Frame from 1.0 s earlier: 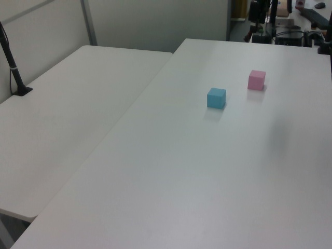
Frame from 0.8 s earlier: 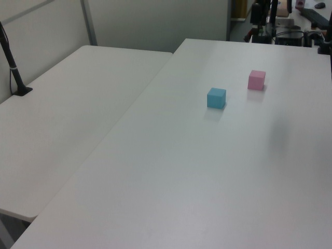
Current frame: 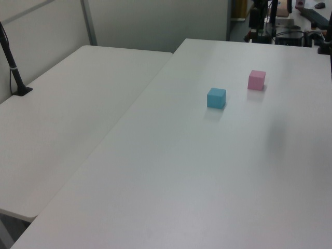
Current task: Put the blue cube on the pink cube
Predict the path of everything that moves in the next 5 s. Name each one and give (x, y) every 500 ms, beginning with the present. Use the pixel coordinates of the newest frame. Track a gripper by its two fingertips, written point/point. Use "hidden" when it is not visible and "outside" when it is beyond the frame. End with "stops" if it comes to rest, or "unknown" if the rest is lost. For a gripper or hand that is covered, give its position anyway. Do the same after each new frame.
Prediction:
gripper: (260, 29)/(254, 39) (260, 31)/(254, 40) (260, 34)/(254, 43) (260, 34)/(254, 43) (259, 33)/(253, 41) (260, 32)/(253, 41) (250, 48)/(242, 57) (235, 67)/(227, 77) (227, 79)/(219, 89) (225, 85)/(218, 95) (222, 90)/(215, 100)

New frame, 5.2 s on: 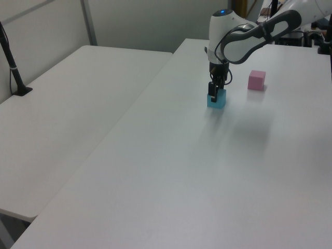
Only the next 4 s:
blue cube: (216, 98) (227, 75) (250, 55) (258, 56) (259, 64) (258, 68) stops
gripper: (221, 92)/(214, 102) (228, 73)/(223, 78) (254, 45)/(250, 50) (259, 55)/(255, 61) (261, 61)/(257, 66) (261, 62)/(256, 70) (267, 53)/(261, 62) (280, 27)/(271, 35) (275, 28)/(267, 36)

